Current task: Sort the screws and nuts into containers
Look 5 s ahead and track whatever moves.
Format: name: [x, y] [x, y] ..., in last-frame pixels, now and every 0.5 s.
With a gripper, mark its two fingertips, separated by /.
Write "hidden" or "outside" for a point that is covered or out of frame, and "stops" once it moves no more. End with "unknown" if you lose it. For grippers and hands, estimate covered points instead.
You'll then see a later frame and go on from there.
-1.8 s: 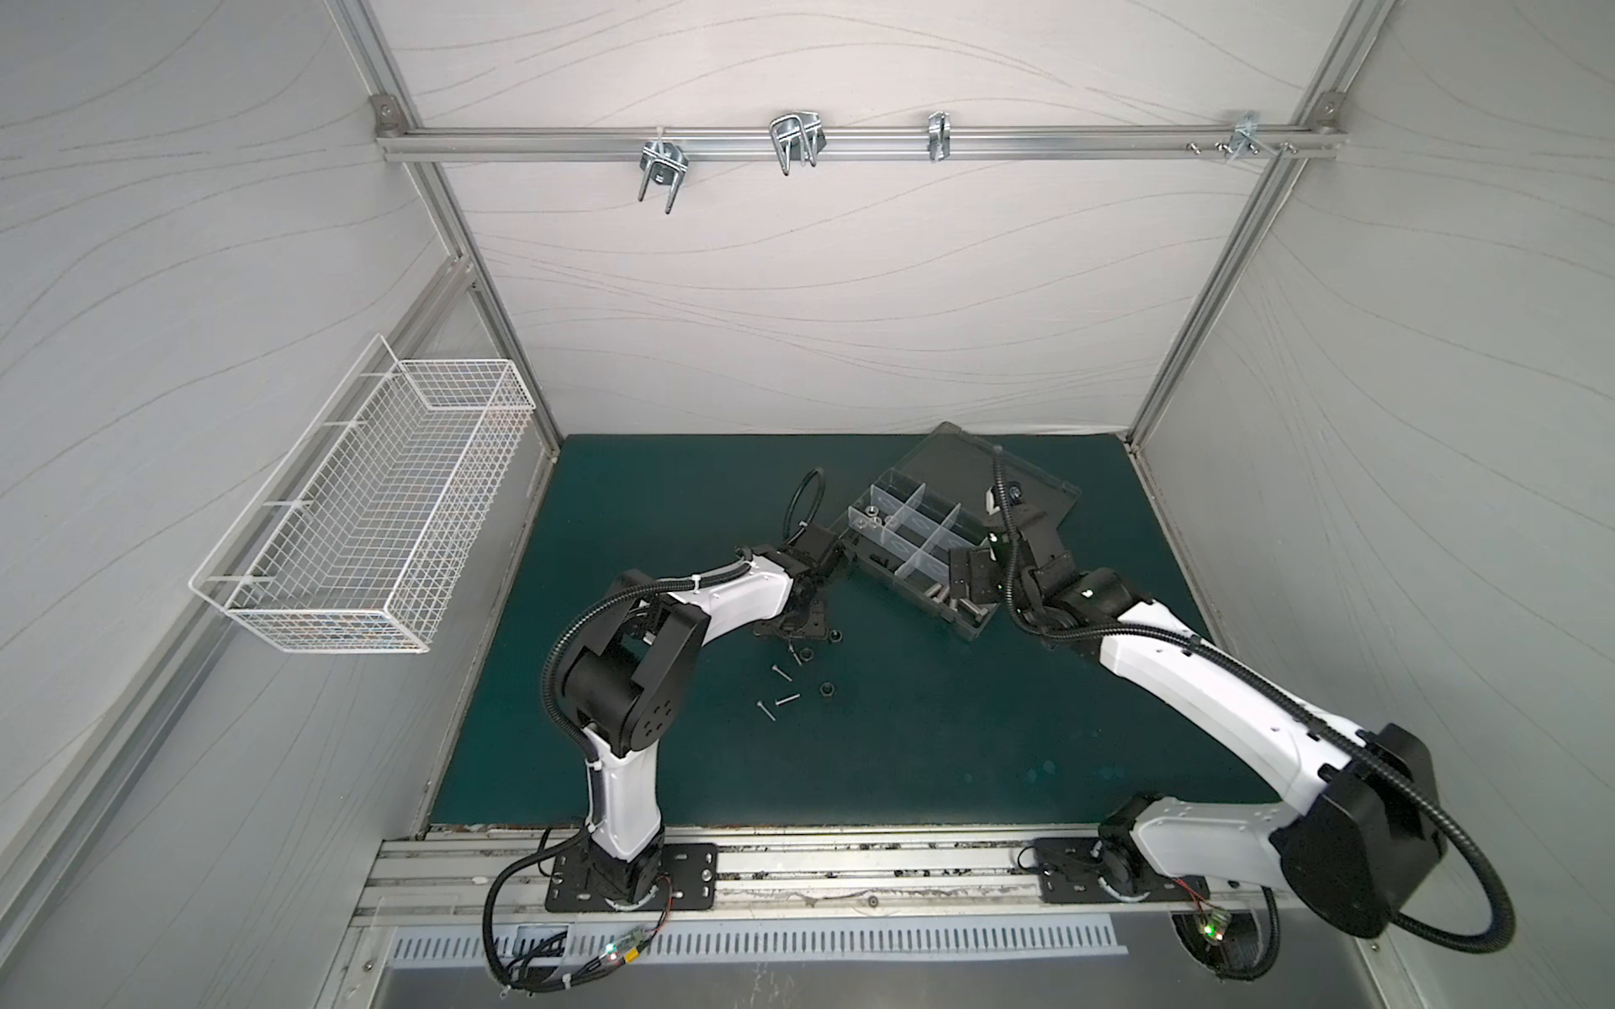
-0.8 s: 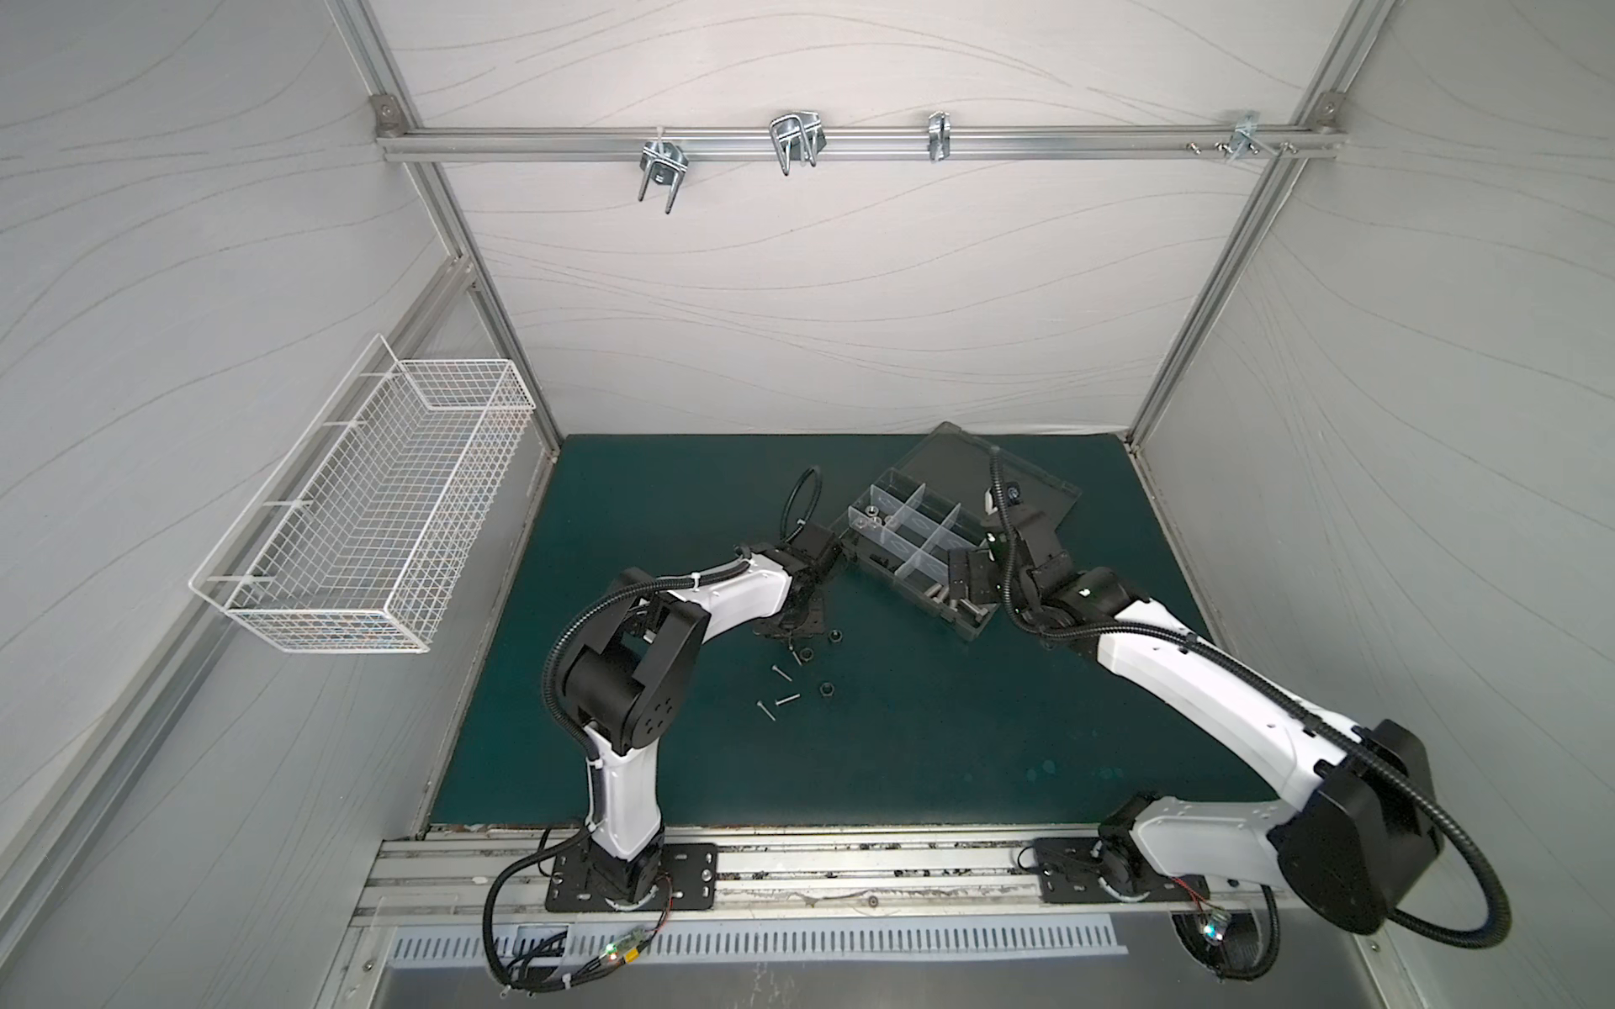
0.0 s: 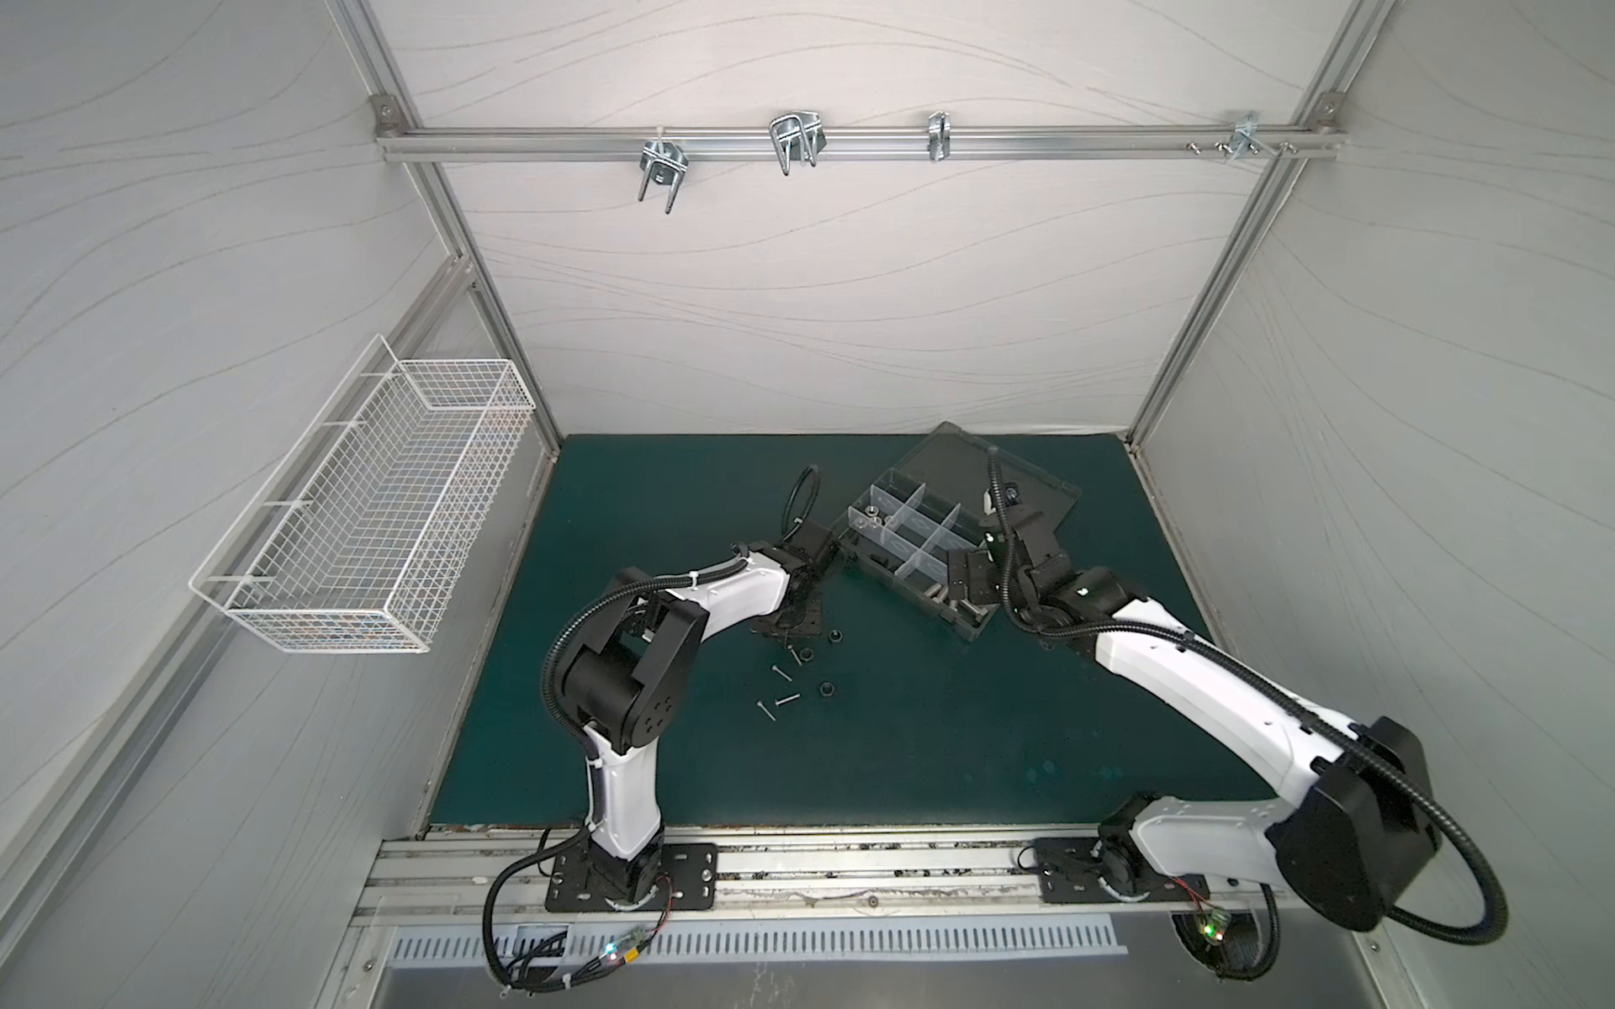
left gripper: [777, 633]/[802, 638] [758, 629]/[786, 636] [751, 634]/[776, 640] [746, 640]/[768, 646] [748, 643]/[763, 646] [751, 641]/[764, 644] [782, 594]/[793, 597] [820, 564]/[830, 565] [847, 550]/[857, 550] stops

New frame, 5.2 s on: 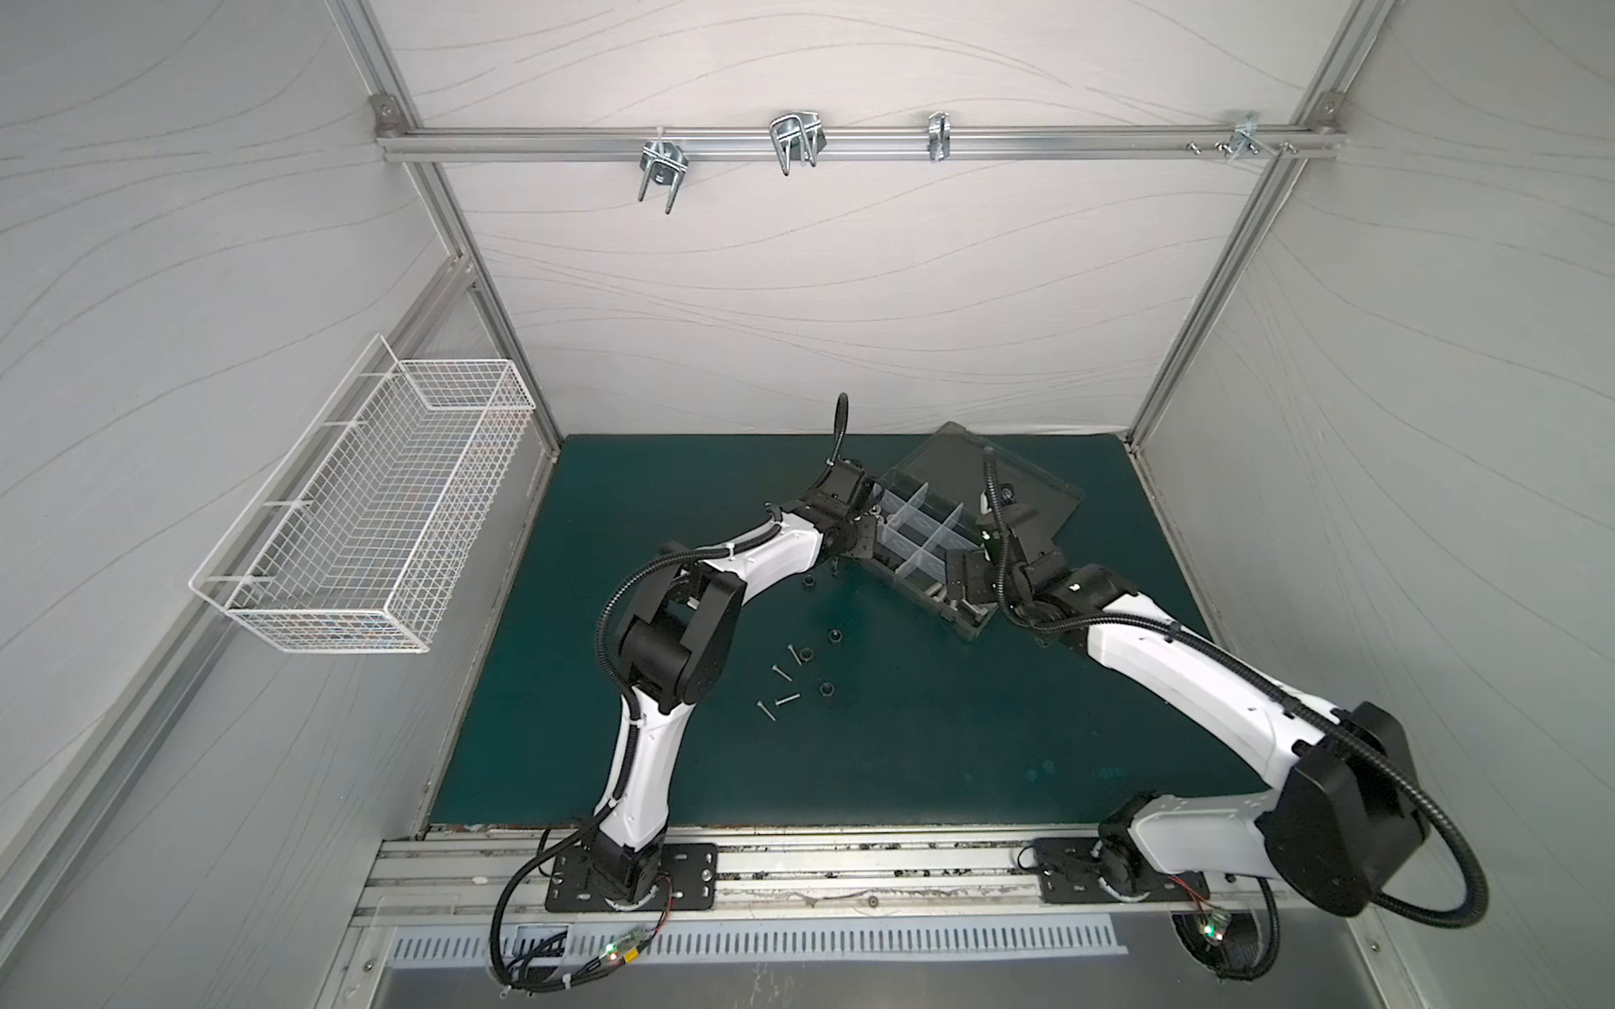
left gripper: [858, 552]/[868, 552] [860, 552]/[871, 552] [871, 547]/[881, 547] [873, 554]/[887, 554] [865, 537]/[880, 539] [823, 544]/[838, 547] [737, 600]/[755, 603] [719, 631]/[737, 636] stops
right gripper: [949, 598]/[964, 600] [949, 598]/[964, 600] [949, 598]/[964, 600] [949, 598]/[964, 600] [949, 598]/[964, 600] [927, 611]/[941, 619] [853, 646]/[866, 664] [832, 648]/[847, 665] [831, 646]/[840, 658] [832, 648]/[840, 656] [851, 642]/[859, 650]

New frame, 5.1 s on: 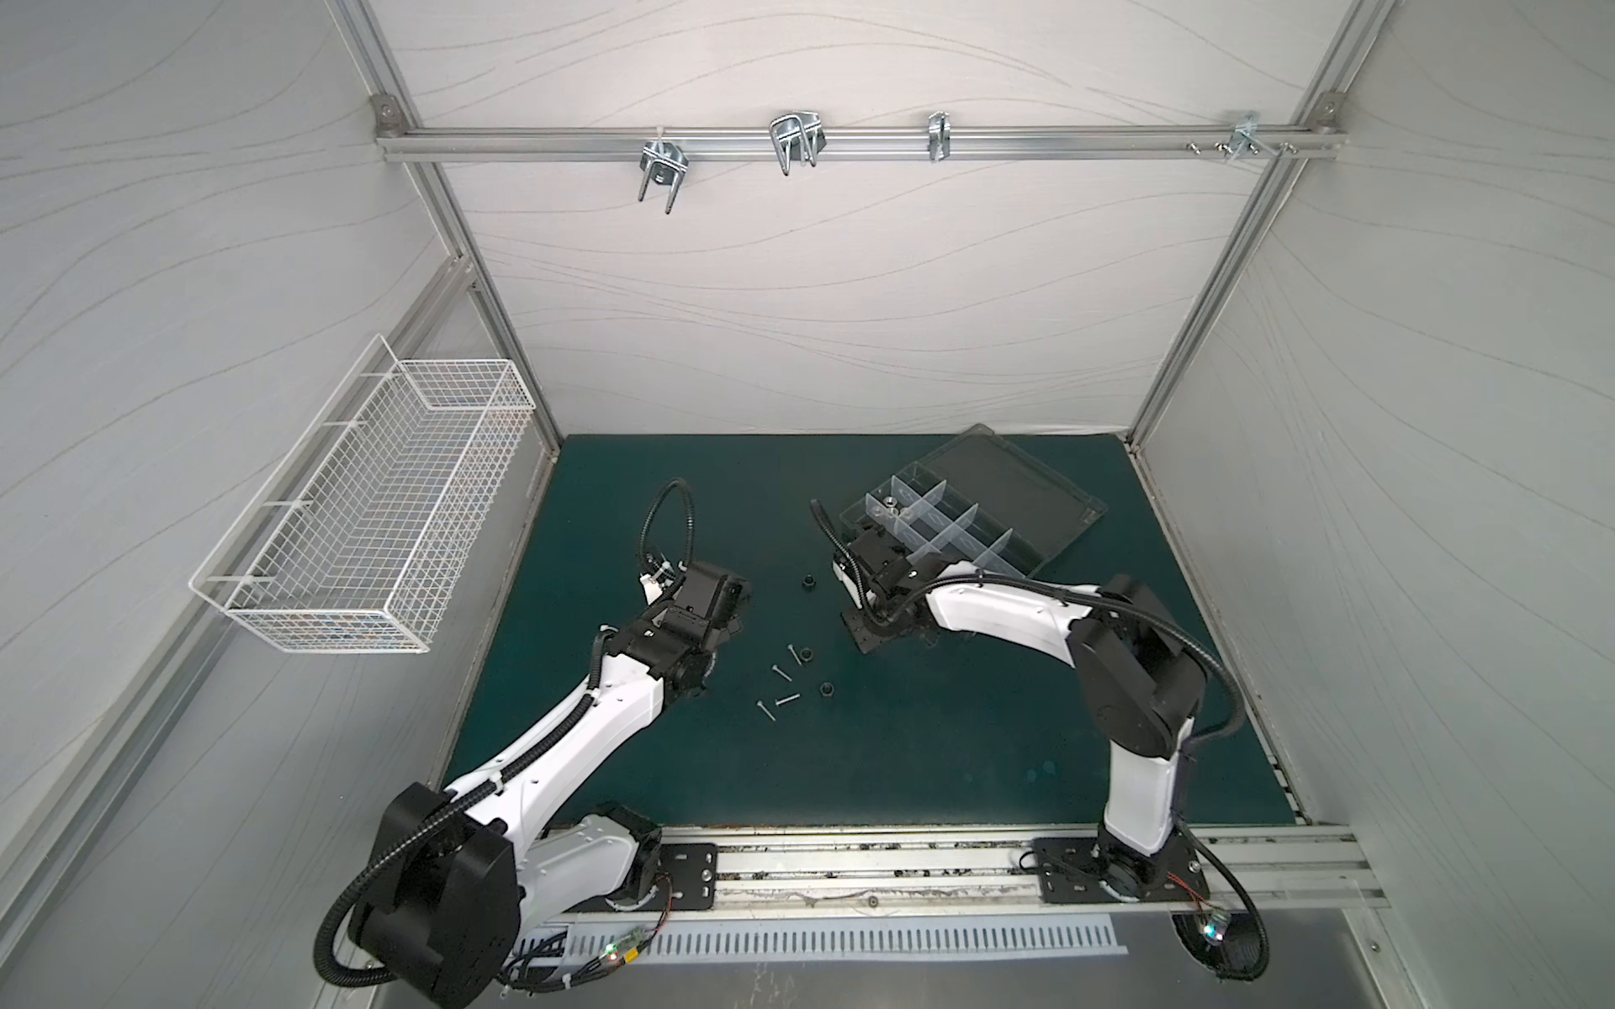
right gripper: [855, 641]/[863, 648] [934, 570]/[939, 580] [977, 570]/[982, 580] [977, 580]/[984, 590] [979, 568]/[987, 580] [883, 568]/[891, 583] [818, 575]/[828, 590] [802, 582]/[814, 596] [801, 589]/[811, 601] [818, 598]/[825, 605] [894, 590]/[900, 598]

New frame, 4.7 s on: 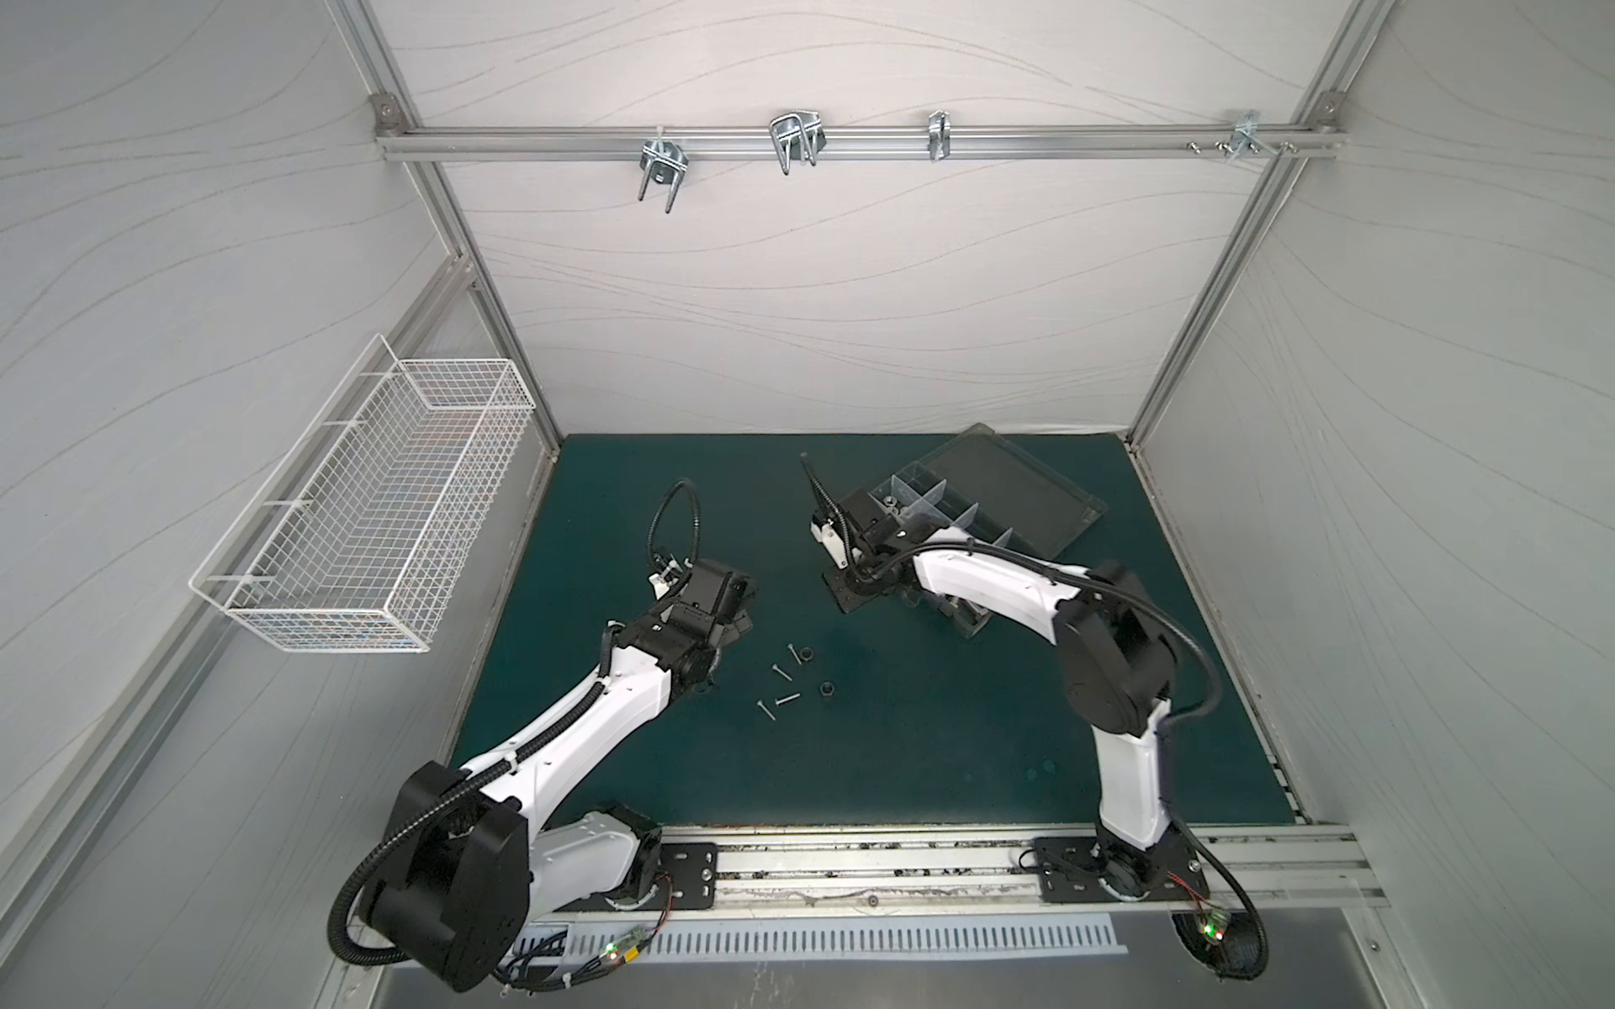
right gripper: [838, 603]/[845, 610] [931, 581]/[937, 590] [985, 571]/[990, 581] [971, 580]/[979, 596] [917, 620]/[929, 637] [867, 666]/[881, 682] [833, 691]/[848, 706] [824, 696]/[837, 708] [831, 695]/[840, 703] [844, 686]/[853, 694] [858, 677]/[866, 685]

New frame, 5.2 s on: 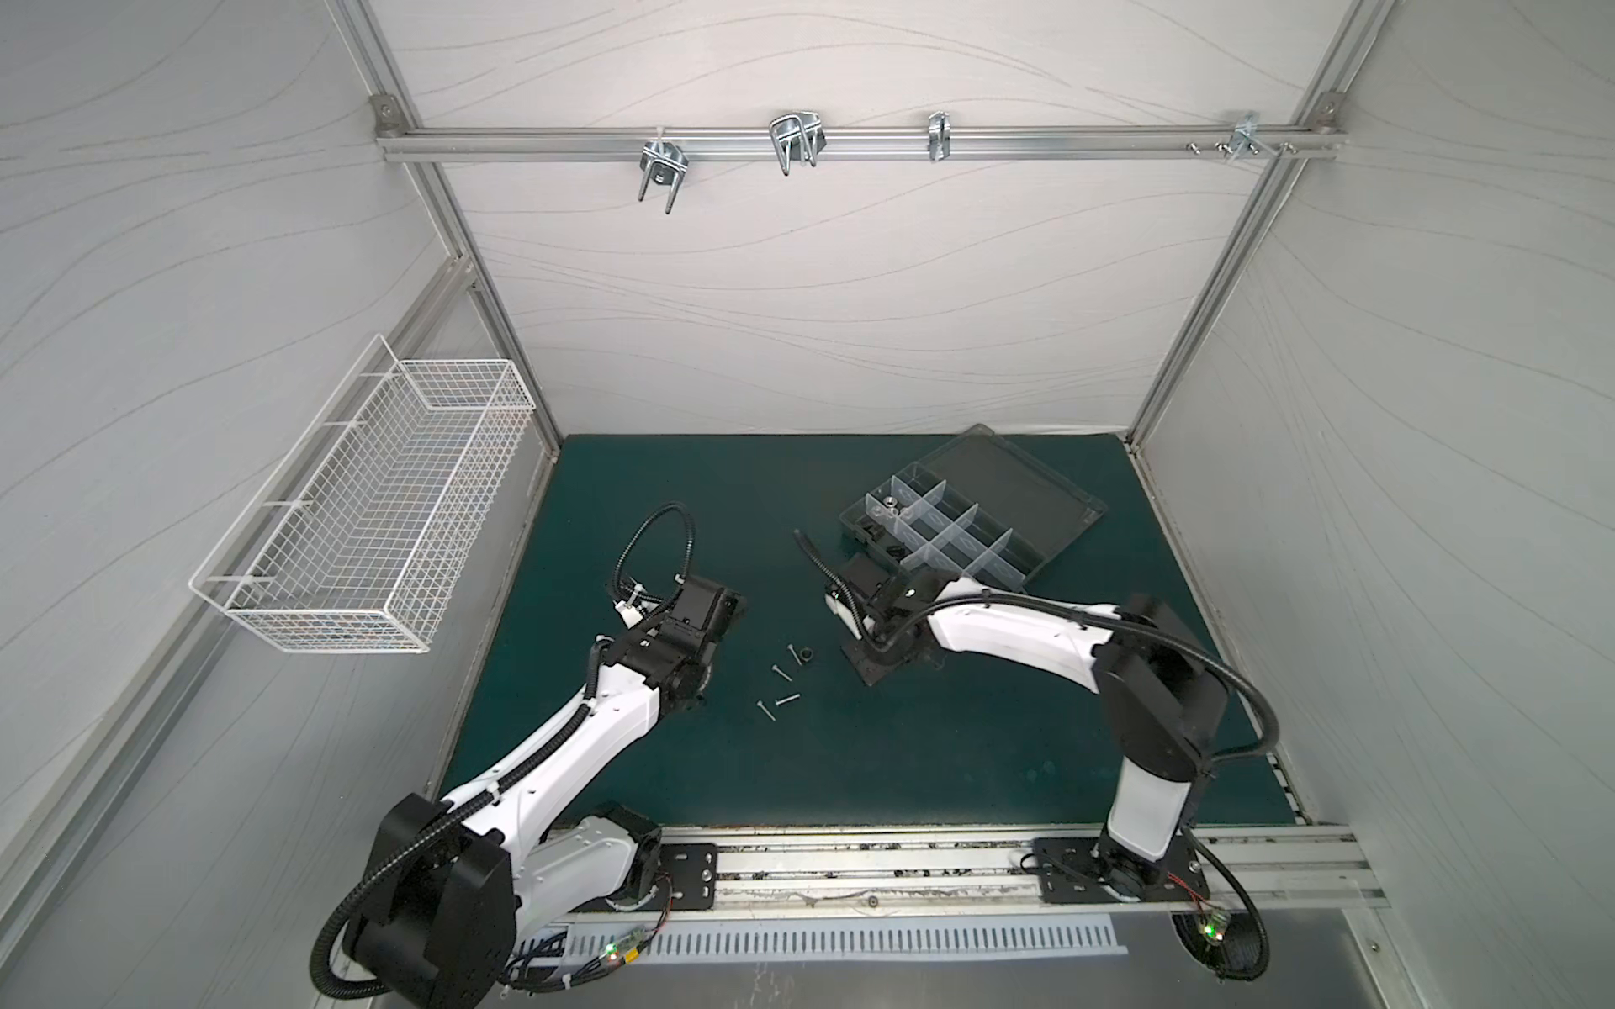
right gripper: [863, 674]/[871, 681] [951, 582]/[956, 593] [969, 579]/[975, 591] [949, 588]/[958, 601] [875, 613]/[886, 628] [825, 636]/[837, 651] [811, 650]/[823, 663] [803, 659]/[815, 670] [804, 660]/[813, 669] [820, 656]/[827, 664] [856, 618]/[864, 627]

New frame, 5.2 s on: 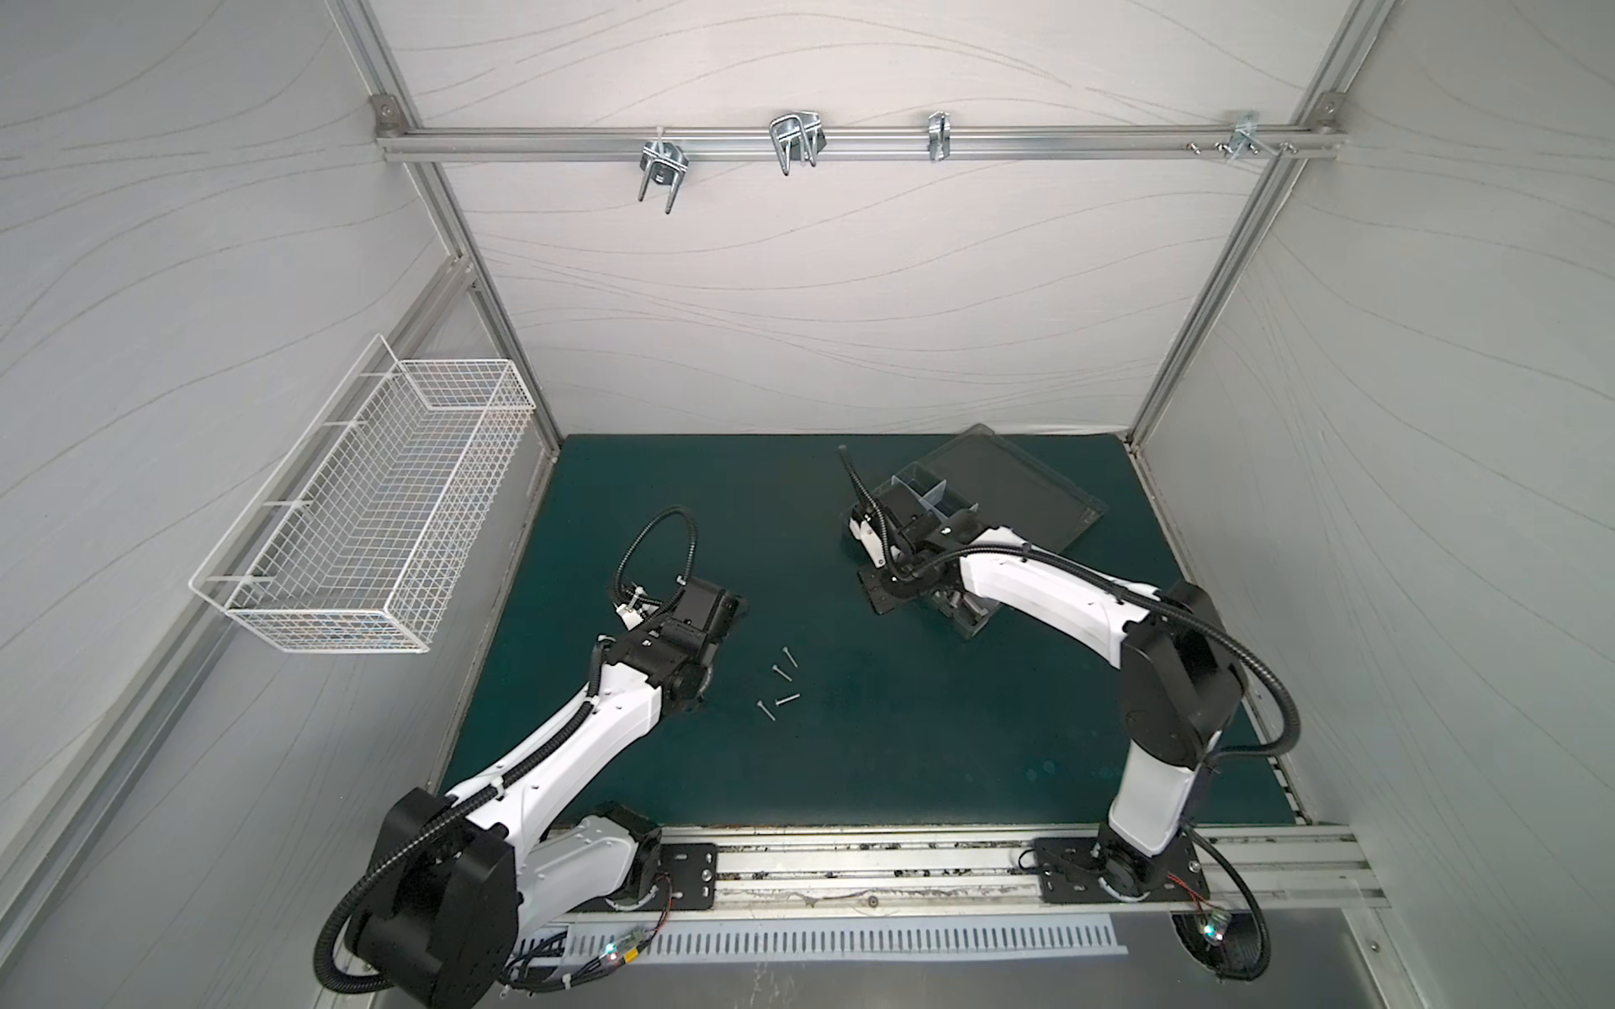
right gripper: [871, 603]/[878, 613] [957, 573]/[962, 583] [989, 576]/[995, 587] [986, 576]/[994, 589] [960, 580]/[968, 596] [859, 624]/[871, 641] [793, 660]/[808, 675] [785, 666]/[797, 678] [786, 668]/[795, 676] [790, 666]/[797, 674] [845, 631]/[853, 638]

